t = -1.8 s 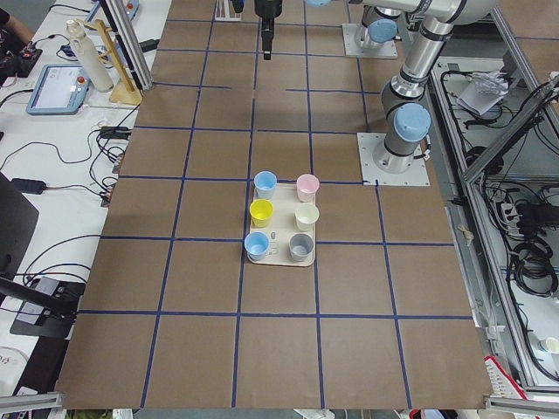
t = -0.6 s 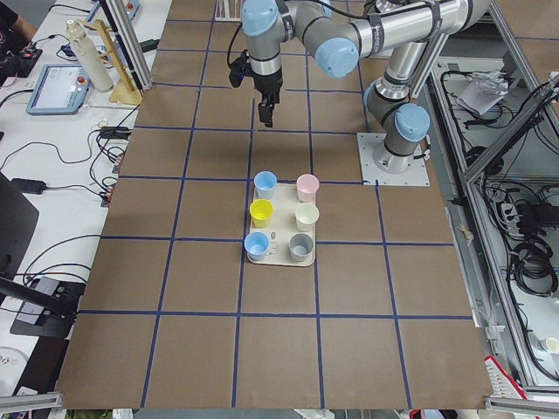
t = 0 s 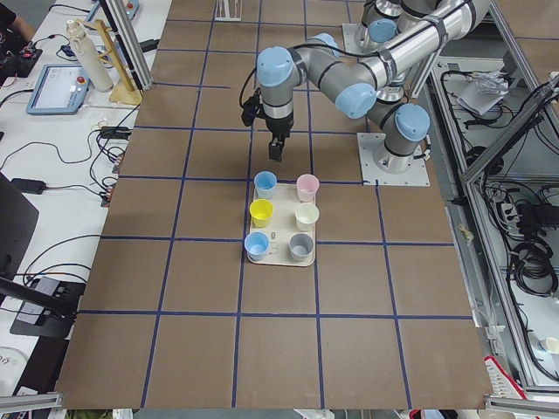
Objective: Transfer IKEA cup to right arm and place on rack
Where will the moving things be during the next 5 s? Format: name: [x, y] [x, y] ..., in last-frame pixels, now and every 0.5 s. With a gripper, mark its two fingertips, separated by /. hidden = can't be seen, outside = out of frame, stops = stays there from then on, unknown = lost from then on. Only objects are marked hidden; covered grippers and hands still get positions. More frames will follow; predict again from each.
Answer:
pink plastic cup: [307, 188] [307, 188] [307, 188] [307, 188] [307, 188] [307, 188] [307, 187] [307, 187] [305, 179] [305, 134] hidden
robot's left gripper: [284, 175]/[292, 153] [292, 186]/[303, 166] [294, 194]/[307, 176] [295, 196]/[309, 178] [296, 197]/[309, 179] [295, 199]/[307, 183] [298, 197]/[305, 187] [301, 192]/[302, 192] [299, 186]/[299, 186] [299, 137]/[299, 136] [294, 71]/[294, 71]

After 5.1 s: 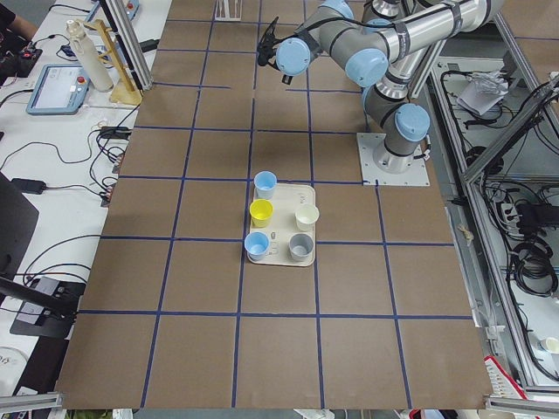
robot's left gripper: [292, 57]/[293, 56] [286, 15]/[286, 14] outside outside outside outside outside outside outside [280, 6]/outside [285, 25]/outside

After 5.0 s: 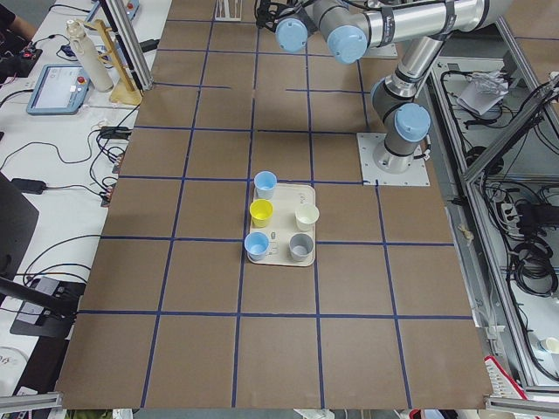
robot's left gripper: [285, 24]/outside [281, 58]/[288, 31] [267, 75]/[272, 53] [263, 70]/[268, 52] [267, 68]/[272, 51] [265, 64]/[270, 47] [271, 67]/[273, 50] [275, 69]/[278, 52] [270, 69]/[273, 52] stops

